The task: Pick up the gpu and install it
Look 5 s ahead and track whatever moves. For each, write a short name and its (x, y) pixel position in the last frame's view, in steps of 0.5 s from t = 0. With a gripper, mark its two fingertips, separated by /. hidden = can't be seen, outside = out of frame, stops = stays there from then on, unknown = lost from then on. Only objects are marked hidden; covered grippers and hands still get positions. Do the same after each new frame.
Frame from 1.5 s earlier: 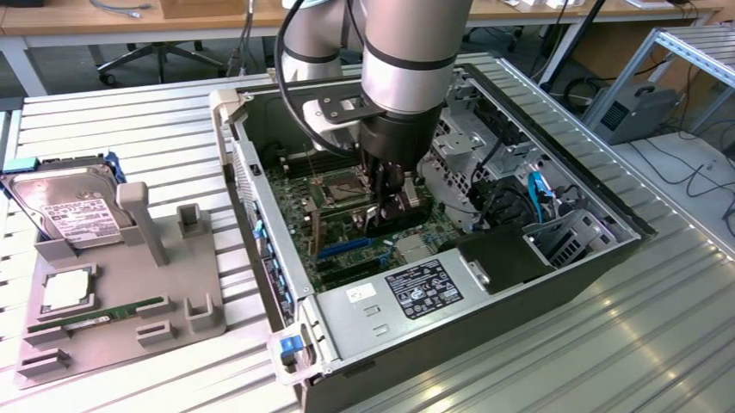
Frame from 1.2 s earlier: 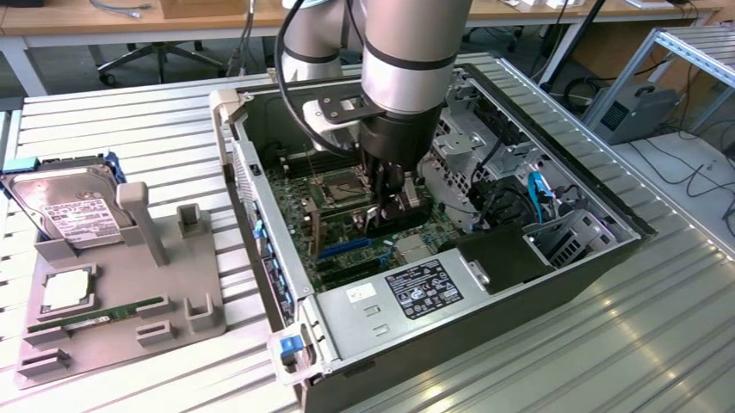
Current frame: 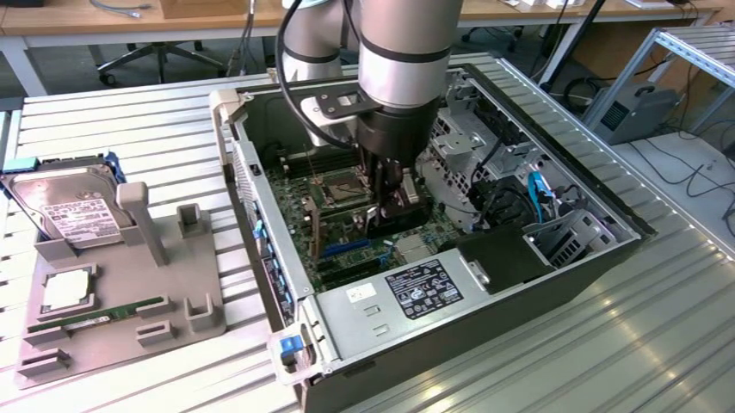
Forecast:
black graphics card: (372, 227) (371, 226) (370, 223) (369, 220) (367, 218) (366, 217) (366, 216) (365, 216) (363, 215) stops
gripper: (378, 211)/(384, 222) (378, 210)/(383, 220) (376, 208)/(381, 218) (375, 206)/(380, 215) (373, 204)/(379, 213) (372, 202)/(377, 212) (372, 202)/(377, 212) (371, 202)/(376, 212) (370, 202)/(375, 212) stops

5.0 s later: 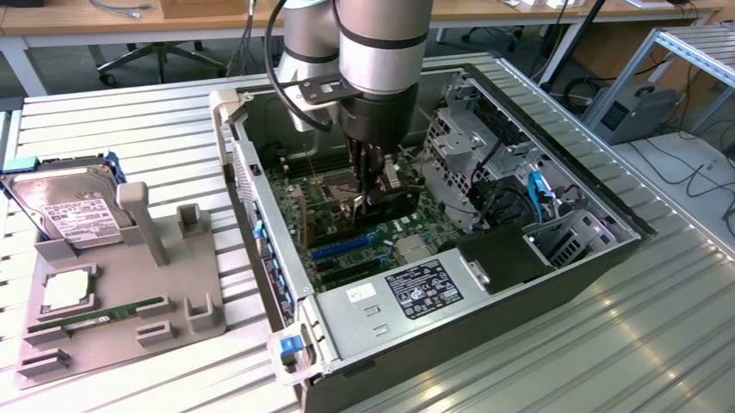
black graphics card: (358, 213) (355, 211) (352, 210) (351, 209) (349, 208) (347, 206) stops
gripper: (365, 200)/(370, 209) (362, 199)/(367, 208) (360, 198)/(365, 207) (358, 197)/(363, 206) (356, 196)/(361, 205) (354, 194)/(359, 203) stops

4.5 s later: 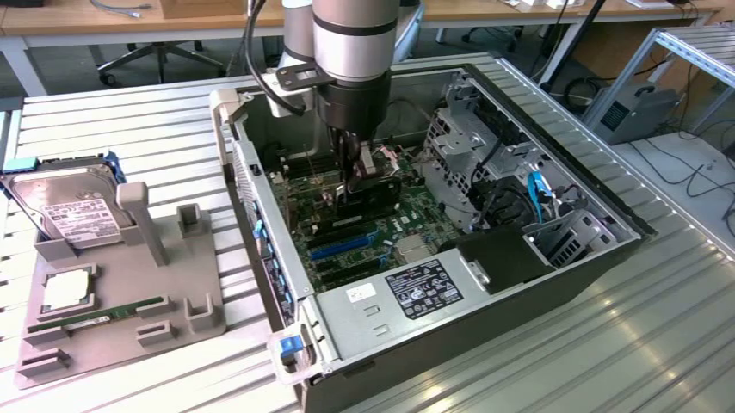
black graphics card: (341, 202) (342, 204) (343, 207) (344, 209) (345, 212) (346, 214) (347, 217) (348, 219) (347, 222) stops
gripper: (348, 191)/(352, 199) (350, 194)/(354, 203) (351, 196)/(355, 205) (352, 198)/(356, 208) (353, 200)/(357, 210) (353, 203)/(358, 212) (354, 206)/(359, 216) (354, 209)/(359, 218) (353, 211)/(358, 220) stops

